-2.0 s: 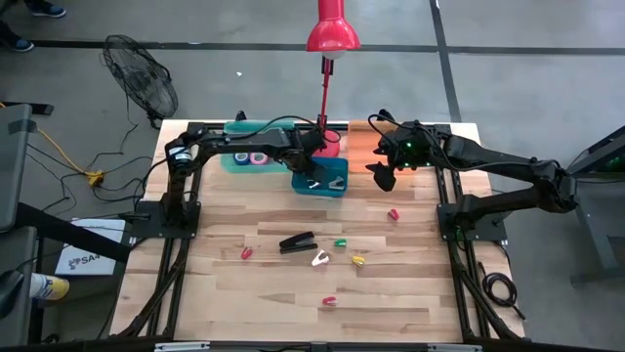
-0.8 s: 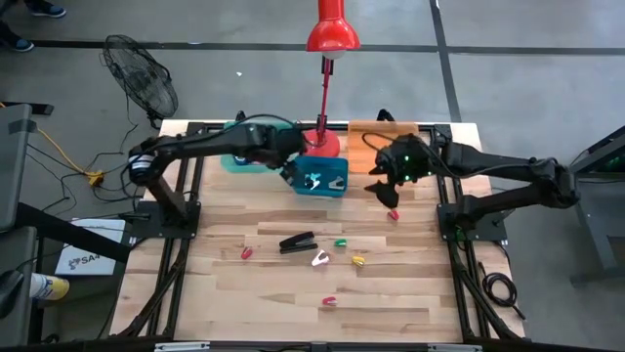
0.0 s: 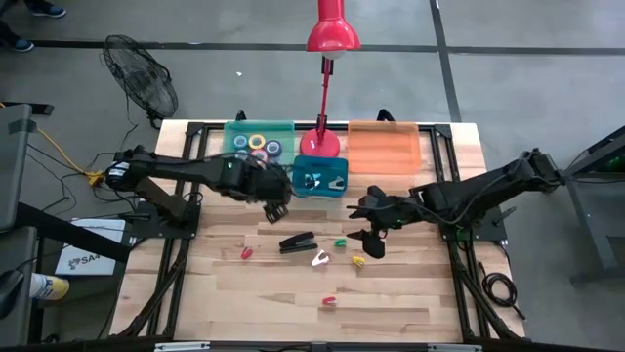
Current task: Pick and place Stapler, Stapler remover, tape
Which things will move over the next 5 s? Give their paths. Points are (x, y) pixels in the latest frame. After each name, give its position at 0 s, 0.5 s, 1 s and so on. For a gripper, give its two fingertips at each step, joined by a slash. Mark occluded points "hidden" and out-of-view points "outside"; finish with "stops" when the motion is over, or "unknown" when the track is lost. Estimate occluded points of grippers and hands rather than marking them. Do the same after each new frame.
white staple remover: (320, 258) (320, 258) (320, 258) (320, 258) (320, 258) (321, 257) hidden hidden hidden hidden (319, 168)
robot's left gripper: (268, 181)/(278, 196) (293, 220)/(300, 236) (304, 245)/(310, 262) (309, 254)/(314, 271) (314, 255)/(319, 271) (318, 245)/(325, 260) (320, 249)/(322, 255) (327, 223)/(329, 228) (321, 175)/(324, 180) (314, 161)/(317, 166) (314, 164)/(315, 169)
robot's right gripper: (347, 235)/(349, 218) (347, 231)/(350, 214) (347, 225)/(351, 209) (347, 225)/(351, 209) (348, 225)/(352, 209) (349, 225)/(354, 209) (350, 225)/(355, 208) (351, 222)/(356, 206) (367, 202)/(373, 186) (381, 187)/(388, 171) (383, 185)/(389, 169)

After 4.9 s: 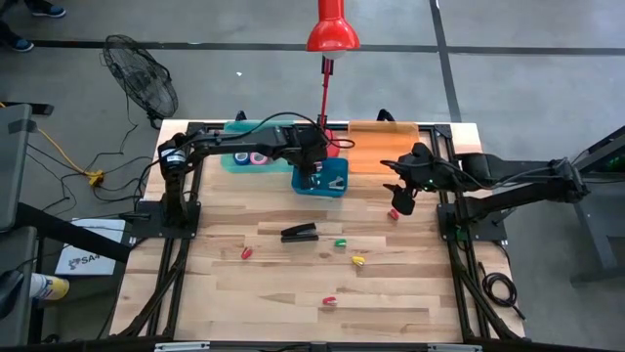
robot's left gripper: (314, 164)/(315, 169) (313, 162)/(315, 171) (312, 162)/(314, 174) (303, 171)/(306, 183) (291, 185)/(293, 198) (276, 209)/(279, 222) (278, 221)/(280, 234) (287, 223)/(289, 243) (290, 225)/(293, 245) (289, 232)/(290, 242) (295, 234)/(296, 243)
robot's right gripper: (383, 185)/(389, 169) (383, 187)/(389, 171) (382, 189)/(388, 174) (383, 192)/(389, 177) (385, 193)/(391, 178) (385, 194)/(392, 179) (385, 195)/(391, 180) (385, 196)/(391, 181) (385, 196)/(391, 180) (384, 196)/(389, 181) (378, 198)/(383, 183)

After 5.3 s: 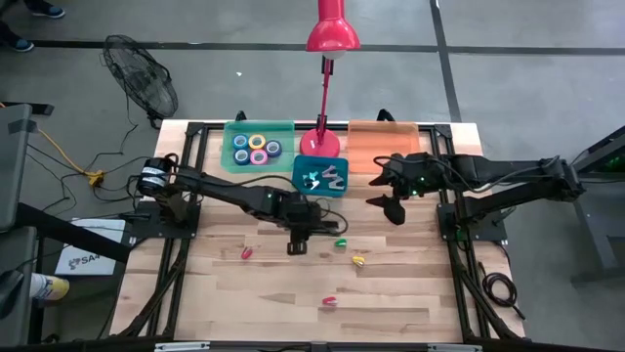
black stapler: (319, 228) (329, 206) (331, 195) (331, 197) (332, 196) (334, 195) (337, 195) (352, 171) (366, 147) (364, 138) (359, 143)
robot's left gripper: (310, 224)/(310, 235) (317, 193)/(318, 204) (316, 189)/(317, 200) (316, 190)/(318, 201) (316, 191)/(318, 202) (316, 190)/(317, 205) (306, 178)/(310, 201) (297, 177)/(300, 197) (288, 169)/(292, 188) (278, 148)/(281, 167) (273, 143)/(277, 160)
robot's right gripper: (366, 202)/(368, 185) (360, 206)/(360, 188) (342, 207)/(341, 188) (335, 209)/(335, 191) (335, 206)/(335, 195) (335, 207)/(335, 197) (348, 201)/(350, 191) (368, 177)/(371, 168) (376, 149)/(383, 144) (366, 141)/(374, 139) (360, 144)/(369, 143)

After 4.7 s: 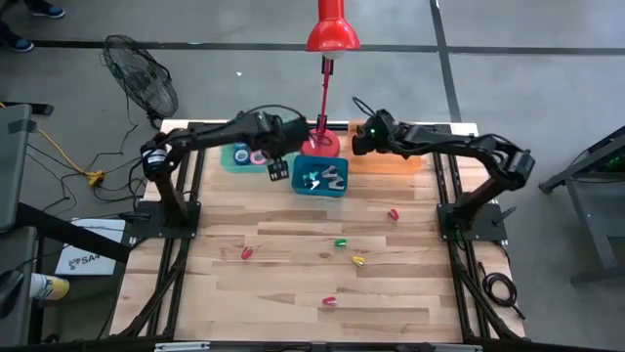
robot's left gripper: (275, 146)/(278, 164) (272, 139)/(276, 156) (270, 134)/(274, 149) (268, 129)/(273, 144) (268, 129)/(273, 144) (260, 127)/(268, 140) (246, 166)/(258, 178) (236, 204)/(249, 217) (233, 230)/(248, 240) (235, 242)/(250, 253) (237, 251)/(251, 261)
robot's right gripper: (365, 142)/(373, 141) (360, 144)/(367, 145) (353, 150)/(361, 151) (349, 153)/(362, 154) (354, 147)/(368, 147) (368, 138)/(381, 135) (383, 148)/(395, 140) (385, 159)/(395, 148) (384, 165)/(394, 153) stops

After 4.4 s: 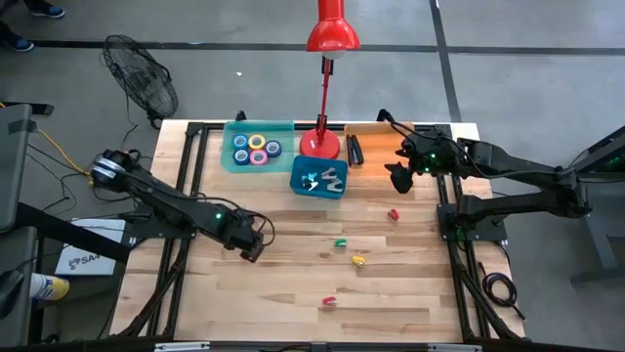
robot's left gripper: (235, 240)/(250, 250) (237, 249)/(251, 260) (240, 252)/(249, 260) (242, 254)/(247, 258) (245, 256)/(247, 258) (281, 244)/(283, 247) (304, 220)/(305, 224) (314, 218)/(315, 222) stops
robot's right gripper: (384, 166)/(394, 154) (384, 168)/(393, 156) (384, 168)/(394, 156) (384, 168)/(394, 156) (384, 171)/(392, 158) (376, 189)/(376, 174) (355, 207)/(351, 190) (333, 221)/(329, 203) (323, 228)/(318, 211) stops

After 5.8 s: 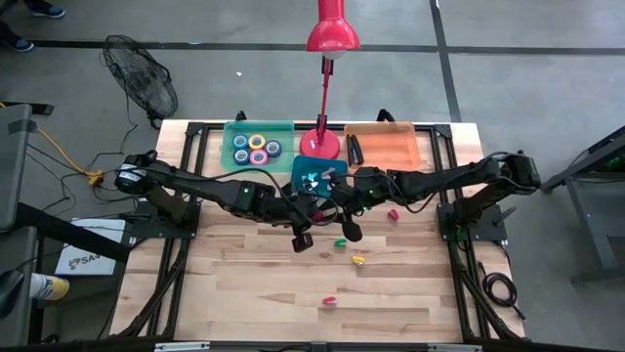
robot's left gripper: (317, 216)/(318, 219) (317, 216)/(318, 219) (317, 216)/(318, 219) (316, 213)/(318, 220) (315, 213)/(317, 220) (312, 211)/(316, 225) (305, 210)/(310, 225) (304, 208)/(309, 222) stops
robot's right gripper: (318, 221)/(316, 214) (318, 223)/(317, 217) (318, 224)/(317, 219) (318, 222)/(317, 218) (319, 222)/(317, 217) (321, 219)/(320, 214) (335, 196)/(336, 192) (351, 164)/(353, 162) (372, 158)/(375, 156) (367, 166)/(369, 164) (367, 164)/(370, 160)

